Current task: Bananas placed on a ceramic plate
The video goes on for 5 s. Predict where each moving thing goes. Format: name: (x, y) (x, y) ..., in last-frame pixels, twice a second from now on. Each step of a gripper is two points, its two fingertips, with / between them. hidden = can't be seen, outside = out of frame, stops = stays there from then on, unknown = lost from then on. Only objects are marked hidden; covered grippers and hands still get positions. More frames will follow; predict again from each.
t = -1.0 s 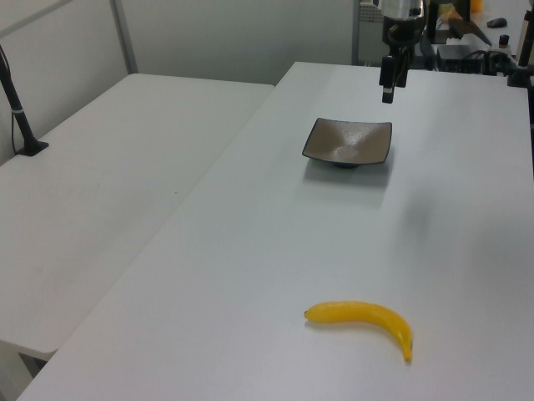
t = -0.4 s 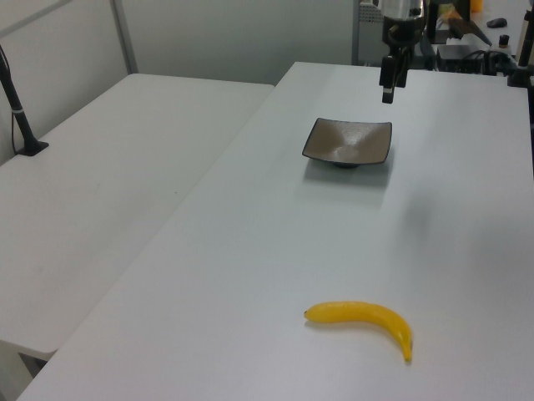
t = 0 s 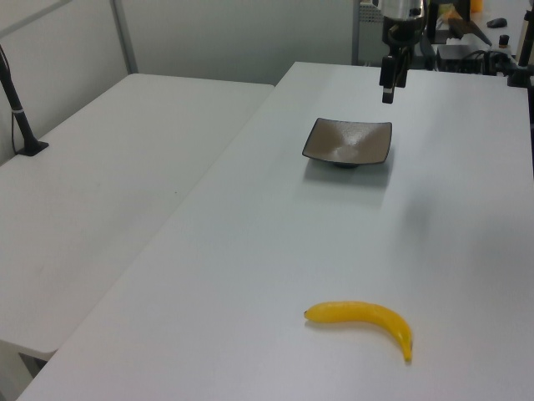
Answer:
yellow banana: (367, 318) (367, 318) (367, 318) (367, 318) (367, 318) (367, 318) (367, 318) (367, 318) (367, 318) (364, 315) (358, 285)
gripper: (400, 88)/(388, 103) (399, 90)/(388, 105) (396, 102)/(386, 117) (389, 123)/(380, 141) (368, 164)/(355, 183) (362, 205)/(348, 227) (366, 249)/(353, 274) (370, 286)/(358, 314) (373, 301)/(364, 329) (368, 313)/(366, 323) (361, 284)/(359, 294)

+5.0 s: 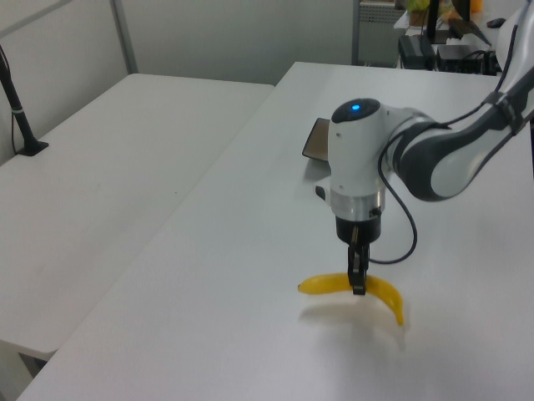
yellow banana: (358, 287) (357, 233) (349, 185) (351, 147) (351, 130) (345, 140) (344, 144) stops
gripper: (361, 286)/(359, 295) (358, 232)/(359, 241) (351, 184)/(351, 192) (354, 146)/(353, 153) (353, 118)/(352, 124) (352, 112)/(347, 128) (352, 107)/(345, 127) (362, 108)/(351, 126) (379, 94)/(368, 110) (390, 92)/(380, 108) (395, 93)/(387, 110)

